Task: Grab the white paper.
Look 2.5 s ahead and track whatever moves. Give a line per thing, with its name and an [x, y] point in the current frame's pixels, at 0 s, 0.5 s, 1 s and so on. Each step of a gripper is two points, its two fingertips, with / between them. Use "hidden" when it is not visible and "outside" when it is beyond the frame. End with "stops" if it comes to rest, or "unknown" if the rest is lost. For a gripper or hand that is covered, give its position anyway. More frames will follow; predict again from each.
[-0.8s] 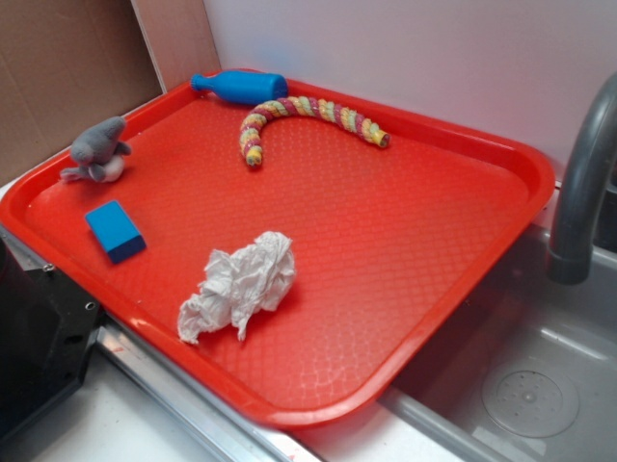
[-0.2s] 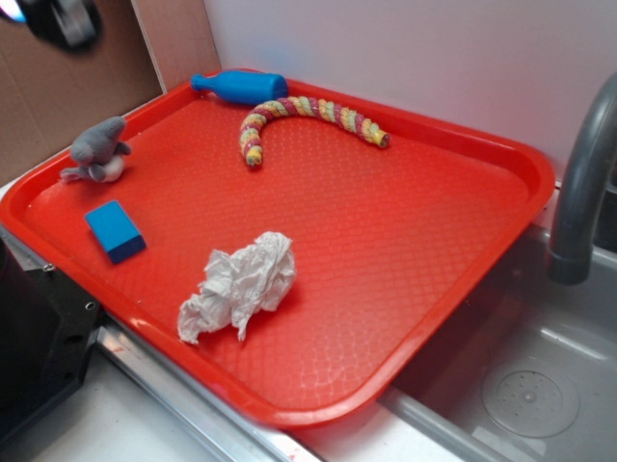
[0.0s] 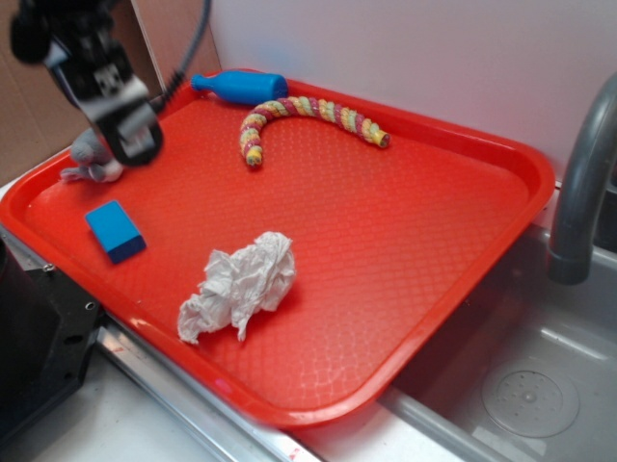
crumpled white paper: [239, 285] [239, 285] [239, 285] [242, 291] [217, 284] [83, 194]
black robot gripper: [144, 162]/[133, 104] [172, 239]/[164, 173] [189, 287]/[182, 215] [250, 343]/[246, 267] [238, 329]/[233, 278] [97, 227]/[92, 193]

